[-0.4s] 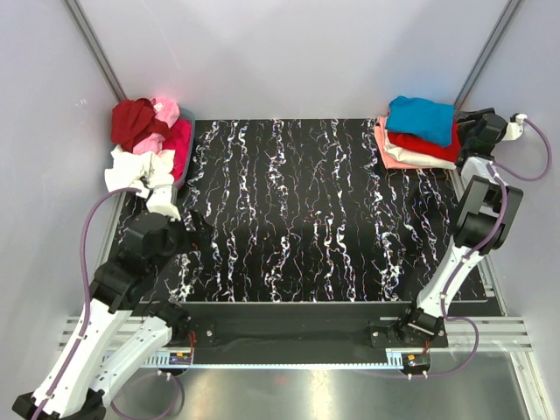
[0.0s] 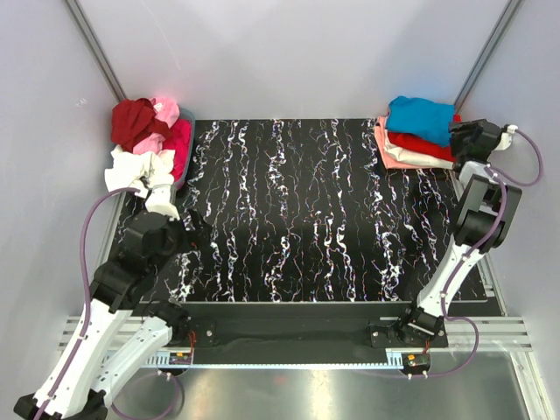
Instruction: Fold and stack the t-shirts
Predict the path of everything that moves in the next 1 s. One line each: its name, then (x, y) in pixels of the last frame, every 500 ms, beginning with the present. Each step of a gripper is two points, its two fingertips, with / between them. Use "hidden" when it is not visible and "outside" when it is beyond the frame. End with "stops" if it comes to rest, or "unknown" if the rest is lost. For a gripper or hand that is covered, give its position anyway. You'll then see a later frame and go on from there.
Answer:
robot's right gripper: (452, 122)/(453, 137) (451, 116)/(460, 140) (345, 179)/(367, 192)

